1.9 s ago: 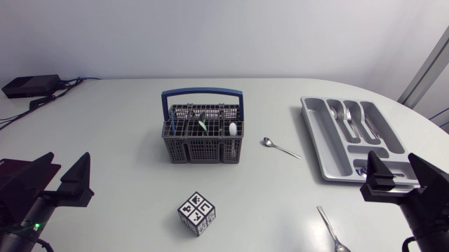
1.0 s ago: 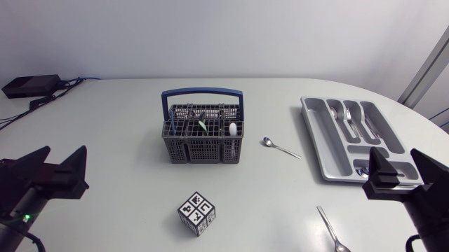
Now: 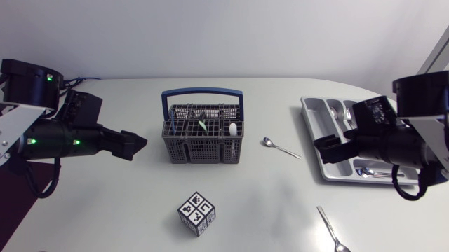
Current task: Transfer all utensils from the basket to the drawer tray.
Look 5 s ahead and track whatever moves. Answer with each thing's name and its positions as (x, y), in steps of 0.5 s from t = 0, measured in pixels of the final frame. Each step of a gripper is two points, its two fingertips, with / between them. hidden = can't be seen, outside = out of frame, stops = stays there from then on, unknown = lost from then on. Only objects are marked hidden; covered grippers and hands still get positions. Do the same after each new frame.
blue chopstick: (174, 131) (174, 131) (174, 131) (174, 131) (174, 131) (173, 129) (168, 117) (164, 106) (158, 98) (153, 96) (147, 93)
small metal spoon: (281, 148) (281, 148) (281, 148) (281, 148) (281, 148) (281, 148) (281, 148) (281, 148) (286, 148) (298, 150) (310, 152)
robot's left gripper: (120, 134)/(148, 142) (149, 119)/(173, 129) (166, 113)/(182, 120) (174, 114)/(181, 117) (176, 120)/(181, 123) (175, 122)/(177, 123) (176, 121)/(177, 121) (170, 105)/(170, 105) (151, 73)/(151, 73) (131, 61)/(131, 61) (125, 59)/(126, 59)
robot's right gripper: (313, 144)/(345, 136) (288, 148)/(309, 136) (283, 151)/(300, 138) (282, 140)/(296, 128) (284, 143)/(297, 130) (282, 151)/(294, 137) (280, 155)/(290, 140) (280, 158)/(286, 147) (281, 154)/(284, 148) (283, 154)/(283, 153) (298, 155)/(299, 155)

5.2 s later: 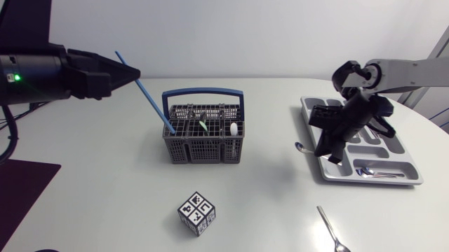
blue chopstick: (145, 92) (173, 95) (215, 119) (237, 132) (245, 175) (249, 207) (250, 209) (254, 211) (269, 209) (276, 209) (276, 209)
small metal spoon: (315, 153) (376, 162) (381, 171) stops
robot's left gripper: (138, 72)/(138, 72) (167, 75)/(167, 75) (211, 100)/(212, 100) (237, 111)/(237, 112) (246, 118)/(253, 119) (234, 119)/(241, 120) (200, 130)/(211, 137) (184, 136)/(196, 145) (180, 139)/(191, 148) (177, 143)/(188, 152) (220, 176)/(229, 186)
robot's right gripper: (316, 157)/(316, 157) (375, 166)/(375, 166) (384, 170)/(384, 170) (378, 167)/(377, 154) (320, 161)/(324, 134) (271, 193)/(274, 166) (244, 211)/(250, 190) (242, 204)/(245, 197) (270, 213)/(269, 210) (284, 212)/(278, 185) (293, 224)/(293, 211)

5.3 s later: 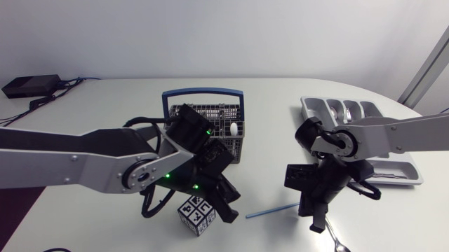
blue chopstick: (276, 209) (276, 209) (276, 209) (272, 205) (271, 205) (270, 205) (273, 201) (289, 182) (319, 151) (331, 140) (330, 145)
robot's left gripper: (236, 191)/(241, 198) (249, 210)/(250, 212) (252, 221)/(253, 222) (265, 236)/(265, 237) (265, 219)/(267, 222) (226, 148)/(233, 155) (195, 151)/(202, 157) (188, 164)/(195, 171) (185, 170)/(192, 178) (183, 172)/(190, 180) (180, 172)/(187, 179)
robot's right gripper: (301, 218)/(301, 214) (303, 213)/(304, 211) (300, 208)/(300, 207) (278, 192)/(278, 190) (270, 193)/(273, 187) (271, 215)/(279, 200) (271, 211)/(274, 207) (285, 206)/(286, 205) (324, 152)/(325, 151) (332, 144)/(332, 144) (325, 146)/(339, 145)

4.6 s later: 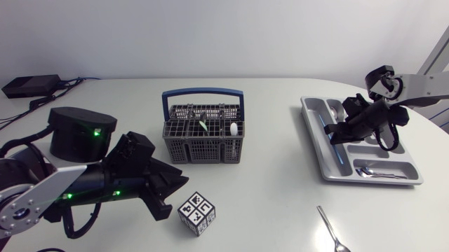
metal spoon: (334, 233) (334, 233) (334, 233) (334, 234) (325, 233) (292, 221) (277, 211) (274, 209) (274, 209) (274, 209) (276, 204)
robot's left gripper: (183, 172)/(189, 180) (180, 172)/(187, 180) (189, 181)/(196, 190) (213, 185)/(220, 194) (214, 184)/(221, 193) (214, 184)/(221, 193) (213, 181)/(219, 190) (213, 180)/(220, 189) (209, 176)/(216, 184) (205, 175)/(212, 183) (204, 176)/(210, 184)
robot's right gripper: (331, 144)/(332, 144) (327, 146)/(343, 144) (342, 183)/(352, 175) (346, 224)/(347, 223) (337, 247)/(337, 247) (291, 226)/(291, 226) (273, 204)/(275, 199) (283, 221)/(275, 193) (283, 221)/(267, 196) (278, 219)/(270, 207) (281, 215)/(280, 214)

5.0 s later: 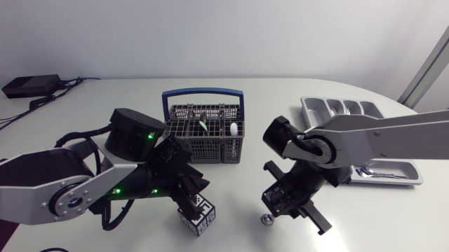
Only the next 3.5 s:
metal spoon: (276, 204) (328, 187) (371, 171) (381, 169) (383, 174) stops
robot's left gripper: (204, 176)/(210, 184) (202, 174)/(209, 182) (202, 173)/(209, 181) (202, 173)/(209, 181) (194, 165)/(202, 172) (184, 133)/(193, 137) (172, 122)/(181, 125) (175, 125)/(185, 127)
robot's right gripper: (281, 215)/(280, 214) (315, 186)/(314, 186) (367, 170)/(367, 170) (374, 168)/(374, 168) (383, 168)/(379, 148) (337, 158)/(340, 132) (274, 157)/(284, 126) (244, 143)/(262, 116)

